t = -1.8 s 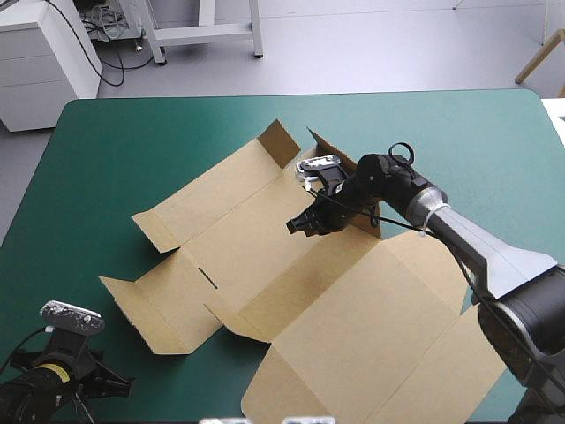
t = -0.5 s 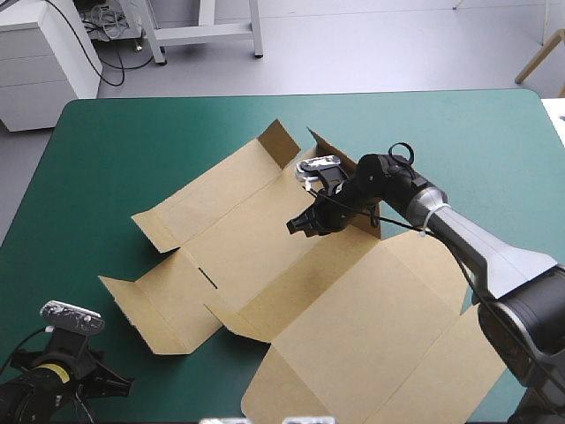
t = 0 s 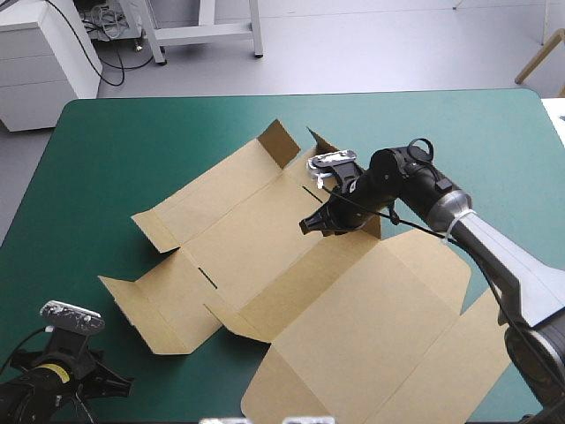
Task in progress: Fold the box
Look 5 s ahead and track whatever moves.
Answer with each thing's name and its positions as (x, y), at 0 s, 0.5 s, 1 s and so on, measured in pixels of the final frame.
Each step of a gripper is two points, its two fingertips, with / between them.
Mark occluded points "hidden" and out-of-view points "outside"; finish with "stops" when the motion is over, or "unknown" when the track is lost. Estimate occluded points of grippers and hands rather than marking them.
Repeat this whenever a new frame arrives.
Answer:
right gripper: (327, 235)/(338, 232) (384, 210)/(396, 210) (425, 212)/(438, 212) (424, 218)/(436, 217) (408, 207)/(424, 218) (390, 196)/(408, 218) (367, 191)/(384, 213) (354, 202)/(372, 216) (352, 214)/(368, 213) (356, 222)/(365, 215) (358, 223)/(364, 219)

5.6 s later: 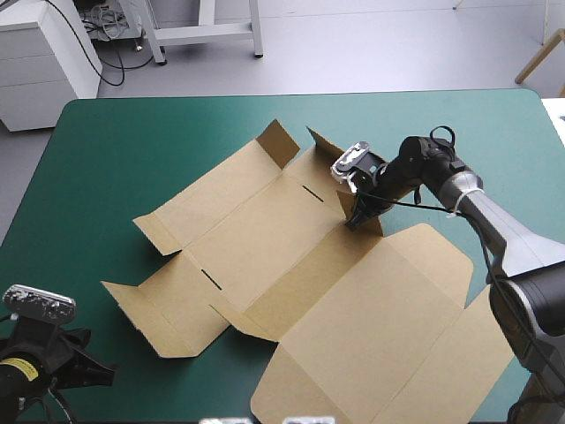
brown cardboard box: (324, 288) (283, 292) (257, 298) stops
left gripper: (57, 332)/(88, 336) (56, 327)/(88, 330) (56, 323)/(89, 327) (56, 323)/(90, 327) (56, 323)/(90, 327) (56, 323)/(90, 327) (57, 323)/(90, 327) (57, 323)/(91, 327) (58, 323)/(91, 327) (65, 318)/(95, 322) (65, 301)/(93, 308)
right gripper: (358, 223)/(363, 220) (305, 213)/(307, 209) (265, 210)/(265, 206) (255, 214)/(255, 209) (270, 205)/(271, 198) (308, 185)/(311, 169) (389, 183)/(398, 170) (513, 212)/(533, 210) (499, 323)/(523, 323) (492, 329)/(514, 329) (486, 334)/(507, 335)

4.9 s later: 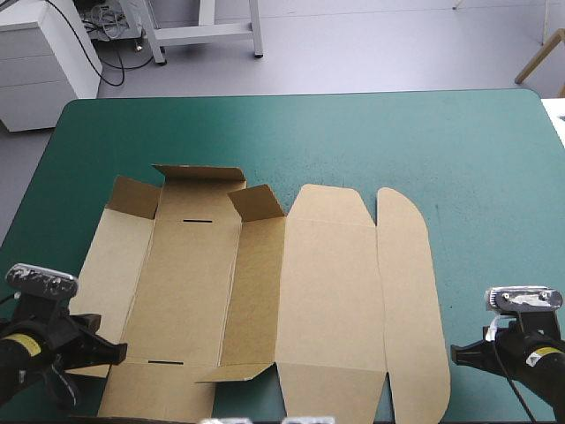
left gripper: (71, 314)/(99, 319) (42, 253)/(72, 267) (7, 251)/(13, 268) (0, 287)/(7, 268) (13, 304)/(25, 278) (39, 316)/(55, 295) (80, 326)/(98, 307) (97, 325)/(117, 306) (104, 323)/(125, 304) (108, 320)/(124, 305) (111, 316)/(120, 307)

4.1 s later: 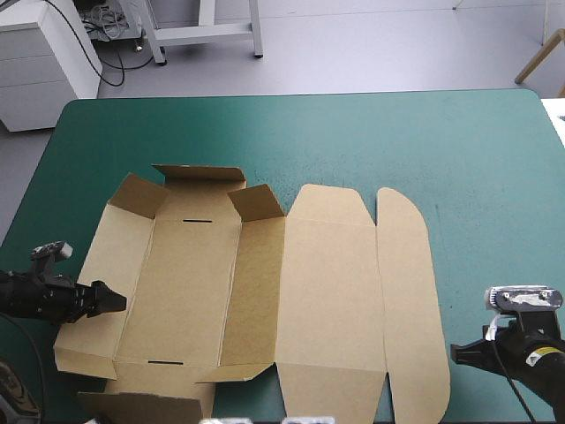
brown cardboard box: (256, 300) (257, 300) (259, 300) (261, 296) (284, 284) (319, 281) (321, 287) (328, 290) (333, 293) stops
left gripper: (105, 322)/(126, 303) (109, 319)/(123, 305) (112, 315)/(120, 308) (116, 292)/(119, 290) (145, 234)/(148, 235) (213, 186)/(215, 190) (257, 173)/(258, 178) (278, 176)/(278, 181) (284, 182)/(284, 187) stops
right gripper: (486, 334)/(507, 335) (486, 334)/(507, 335) (486, 334)/(507, 335) (486, 334)/(507, 335) (486, 334)/(507, 335) (486, 334)/(507, 335) (486, 334)/(507, 335) (486, 334)/(507, 335) (486, 334)/(506, 335) (480, 332)/(509, 335) (470, 323)/(522, 327)

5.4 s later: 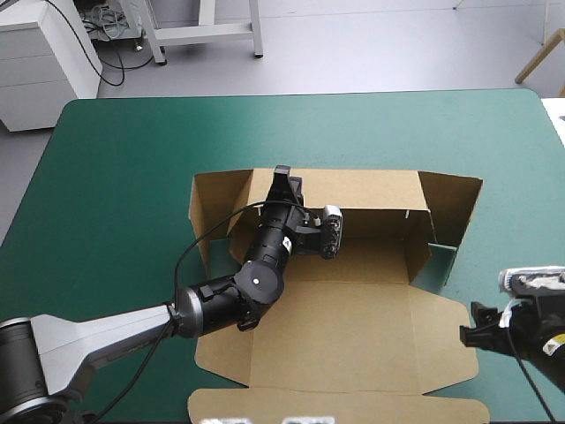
brown cardboard box: (335, 294) (335, 294) (333, 294) (331, 295) (330, 295) (325, 296) (322, 297) (321, 296) (322, 293) stops
right gripper: (473, 307)/(526, 313) (484, 197)/(495, 226) (467, 196)/(479, 221) (450, 197)/(463, 218) (434, 204)/(448, 222) (420, 228)/(435, 246) (406, 249)/(422, 266) (393, 250)/(407, 268) (388, 231)/(398, 257) (394, 224)/(401, 253) (394, 225)/(401, 252)

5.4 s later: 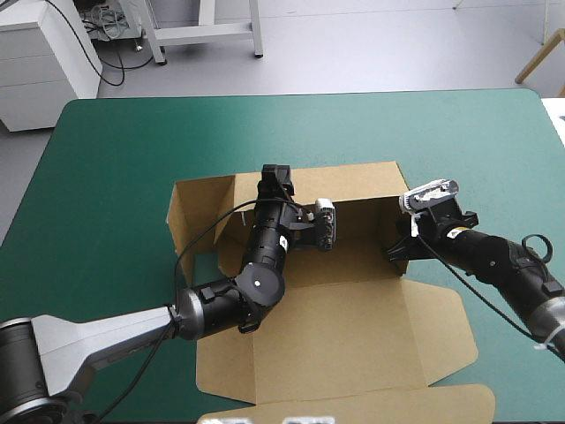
brown cardboard box: (323, 292) (326, 291) (328, 289) (330, 285) stops
left gripper: (282, 170)/(280, 201) (282, 171)/(280, 203) (285, 173)/(283, 207) (277, 160)/(275, 199) (220, 167)/(224, 197) (152, 179)/(163, 198) (83, 192)/(101, 199) (65, 197)/(84, 201) stops
right gripper: (395, 227)/(402, 250) (395, 227)/(404, 242) (393, 226)/(404, 232) (389, 211)/(402, 214) (389, 197)/(402, 198) (391, 183)/(403, 183) (392, 169)/(404, 168) (396, 164)/(410, 163) (389, 179)/(403, 177) (381, 198)/(395, 196) (381, 200)/(393, 198)

